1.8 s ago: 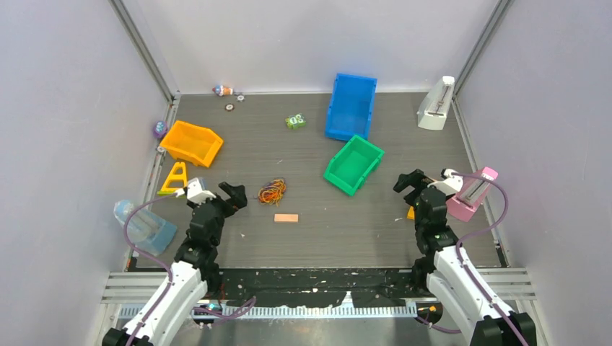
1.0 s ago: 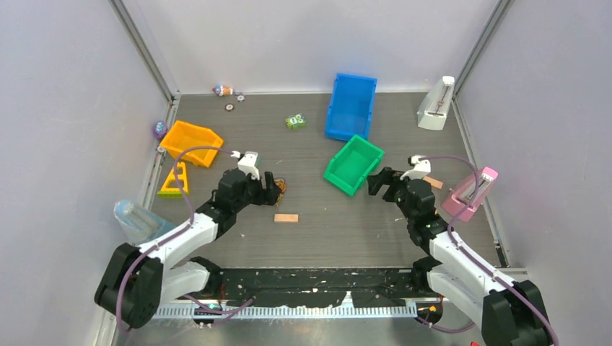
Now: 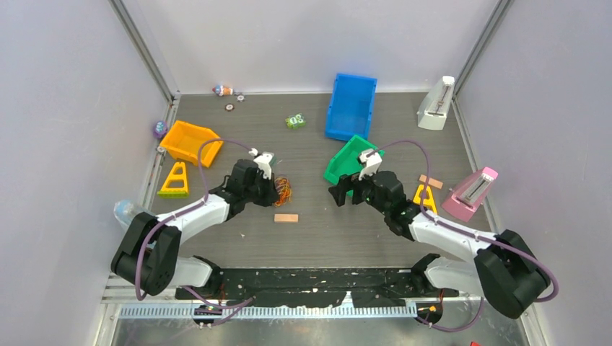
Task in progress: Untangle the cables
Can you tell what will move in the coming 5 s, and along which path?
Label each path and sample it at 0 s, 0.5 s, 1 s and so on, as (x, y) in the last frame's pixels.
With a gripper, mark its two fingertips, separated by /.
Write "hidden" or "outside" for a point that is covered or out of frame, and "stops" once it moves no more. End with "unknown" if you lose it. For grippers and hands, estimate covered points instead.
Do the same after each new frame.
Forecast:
orange cable: (279, 194) (283, 196) (283, 198) (283, 198) (284, 199) (288, 197) (302, 183) (309, 183) (311, 185) (317, 185) (320, 184)
yellow cable: (280, 191) (284, 193) (284, 195) (284, 195) (285, 196) (289, 193) (302, 180) (309, 181) (310, 182) (316, 181) (319, 180)
purple cable: (279, 187) (282, 189) (282, 191) (283, 192) (283, 193) (287, 190) (300, 178) (307, 178) (308, 179) (313, 178) (317, 177)
green bin: (354, 165) (355, 164) (377, 153) stops
robot's left gripper: (279, 197)/(279, 197) (285, 198)/(286, 198) (285, 200)/(286, 201) (285, 201)/(285, 201) (270, 197)/(283, 201) (282, 200)/(283, 200) (298, 186)/(298, 186) (306, 185)/(307, 185) (305, 188)/(306, 188) (297, 181)/(298, 181) (299, 182)/(311, 184)
robot's right gripper: (330, 188)/(352, 179) (315, 192)/(336, 183) (335, 180)/(359, 178) (332, 181)/(355, 176) (321, 190)/(342, 181) (317, 192)/(337, 183) (310, 176)/(329, 169) (310, 179)/(325, 175) (312, 177)/(313, 177) (327, 174)/(328, 174) (324, 174)/(325, 174)

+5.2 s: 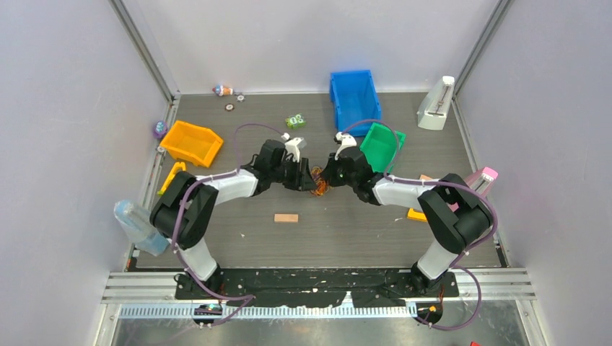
orange cable: (318, 184) (318, 184) (318, 184) (319, 184) (319, 184) (320, 184) (317, 182) (312, 180) (309, 181) (306, 176) (307, 184)
yellow cable: (318, 181) (318, 182) (318, 182) (319, 181) (319, 181) (320, 181) (317, 179) (311, 177) (307, 177) (296, 175) (297, 182)
purple cable: (317, 178) (317, 178) (317, 178) (317, 178) (318, 178) (318, 178) (315, 177) (309, 175) (305, 175) (289, 172) (285, 181)
robot's left gripper: (309, 184)/(316, 186) (298, 175)/(309, 177) (298, 176)/(310, 177) (308, 179)/(309, 179) (297, 174)/(303, 174) (315, 179)/(321, 180) (294, 177)/(294, 176) (304, 172)/(305, 172) (308, 173)/(308, 173) (286, 171)/(286, 171) (271, 180)/(271, 180)
robot's right gripper: (322, 175)/(322, 175) (322, 175)/(322, 175) (322, 175)/(322, 175) (324, 176)/(325, 176) (329, 176)/(330, 176) (327, 177)/(328, 177) (338, 174)/(339, 174) (315, 174)/(335, 173) (310, 182)/(313, 182) (323, 170)/(324, 170) (341, 170)/(343, 170)

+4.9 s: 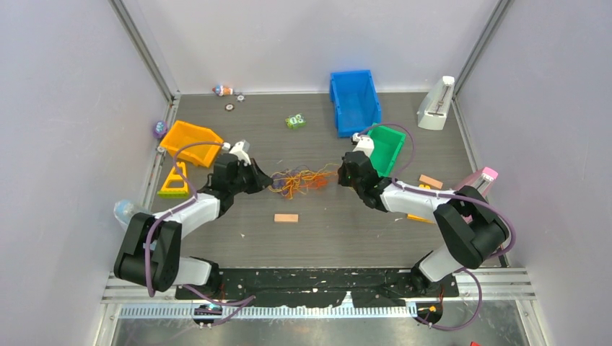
orange cable: (307, 183) (304, 196) (304, 197) (301, 194) (291, 189) (291, 192) (291, 192) (288, 193) (278, 190) (287, 190) (283, 186)
yellow cable: (297, 181) (295, 193) (295, 195) (293, 188) (291, 182) (293, 184) (294, 185) (292, 187) (291, 182) (288, 185) (285, 185)
purple cable: (285, 180) (288, 189) (287, 190) (283, 183) (283, 180) (282, 184) (281, 187) (276, 191) stops
robot's left gripper: (270, 180)/(271, 179) (280, 188)/(280, 188) (283, 188)/(283, 188) (274, 182)/(275, 182) (245, 184)/(245, 184) (245, 184)/(250, 183) (266, 182)/(285, 185) (276, 188)/(279, 189) (260, 188)/(261, 188) (280, 189)/(280, 189) (269, 184)/(270, 184)
robot's right gripper: (341, 170)/(343, 170) (317, 176)/(340, 172) (293, 189)/(312, 181) (312, 178)/(313, 178) (335, 171)/(337, 170) (327, 173)/(346, 172) (302, 185)/(321, 178) (302, 186)/(315, 181) (330, 177)/(343, 175) (302, 188)/(323, 178) (304, 182)/(322, 174)

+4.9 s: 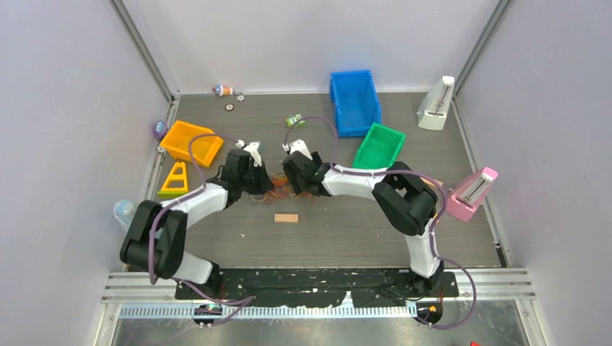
orange cable: (285, 186) (268, 179) (280, 184) (290, 187) (294, 187) (294, 187) (294, 187) (294, 187) (295, 187) (295, 187) (293, 180)
yellow cable: (285, 186) (281, 172) (289, 175) (295, 177) (299, 174) (300, 176) (300, 177) (302, 176) (304, 174) (305, 172) (298, 169)
purple cable: (273, 190) (269, 185) (276, 189) (281, 192) (280, 192) (279, 192) (279, 192) (280, 192) (281, 191) (283, 189) (287, 184)
robot's left gripper: (271, 186)/(272, 185) (241, 185)/(242, 184) (270, 188)/(274, 188) (271, 182)/(277, 184) (277, 185)/(284, 187) (295, 177)/(301, 180) (290, 182)/(297, 185) (286, 182)/(294, 185) (287, 183)/(295, 186) (286, 184)/(299, 190) (289, 177)/(306, 192)
robot's right gripper: (302, 183)/(321, 174) (326, 176)/(344, 172) (322, 178)/(344, 172) (323, 175)/(335, 172) (333, 175)/(350, 173) (326, 171)/(342, 166) (315, 177)/(329, 172) (322, 176)/(328, 174) (325, 168)/(326, 168) (322, 168)/(323, 167) (309, 154)/(310, 153)

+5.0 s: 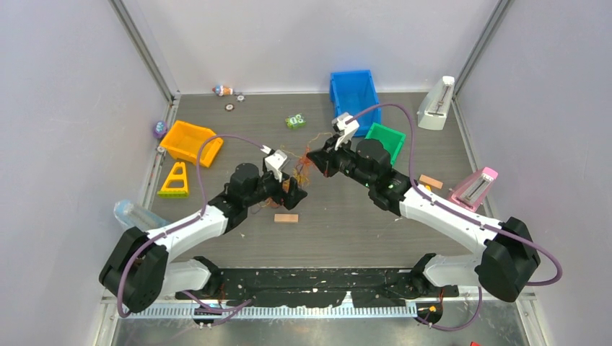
orange cable: (293, 179) (291, 183) (291, 184) (293, 180) (310, 163) (308, 163) (278, 197) (275, 208) stops
yellow cable: (297, 168) (296, 173) (295, 176) (295, 176) (307, 167) (311, 173) (295, 193) (292, 195) (293, 193) stops
purple cable: (287, 184) (286, 187) (287, 189) (290, 189) (299, 176) (303, 173) (295, 190) (292, 193) (291, 193) (292, 191) (295, 188)
robot's left gripper: (289, 177)/(306, 192) (289, 173)/(307, 186) (293, 169)/(308, 184) (301, 176)/(301, 177) (288, 165)/(289, 165) (258, 165)/(258, 165) (253, 170)/(259, 170) (240, 170)/(264, 170) (230, 175)/(256, 171) (246, 204)/(261, 203) (255, 193)/(266, 195)
robot's right gripper: (308, 154)/(309, 154) (302, 167)/(302, 166) (294, 179)/(295, 179) (301, 172)/(301, 172) (363, 126)/(364, 126) (388, 134)/(389, 134) (351, 155)/(367, 151) (310, 190)/(328, 182) (299, 190)/(308, 187) (313, 179)/(314, 178) (313, 178)/(314, 178)

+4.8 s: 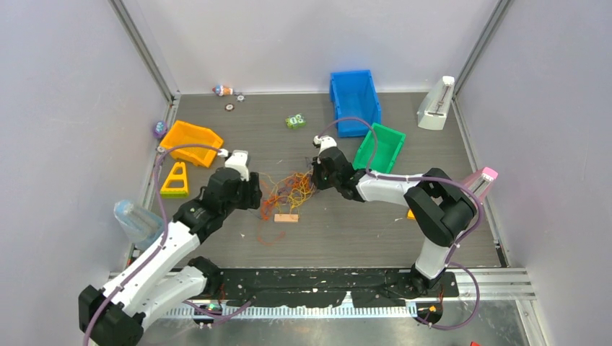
orange cable: (274, 206) (275, 206) (278, 202) (266, 196) (250, 191) (268, 191) (270, 191) (275, 190) (286, 188) (298, 187) (300, 187)
yellow cable: (296, 190) (297, 189) (305, 186) (315, 182) (323, 180) (312, 189) (316, 189) (322, 189) (331, 191) (341, 193) (341, 194)
purple cable: (295, 188) (297, 186) (303, 182) (308, 180) (312, 180) (305, 190) (310, 189) (315, 187) (324, 185) (332, 182) (333, 182)
robot's left gripper: (245, 191)/(261, 193) (260, 203)/(270, 206) (265, 205)/(266, 205) (237, 187)/(238, 186) (218, 187)/(218, 187) (253, 182)/(254, 182) (256, 182)/(257, 182) (259, 181)/(259, 181) (221, 160)/(222, 160) (252, 182)/(273, 182) (267, 189)/(287, 193)
robot's right gripper: (313, 179)/(314, 178) (312, 178)/(313, 178) (316, 176)/(317, 176) (354, 166)/(355, 166) (368, 168)/(370, 169) (295, 180)/(312, 168) (263, 195)/(276, 181) (272, 192)/(278, 189) (322, 183)/(323, 183) stops

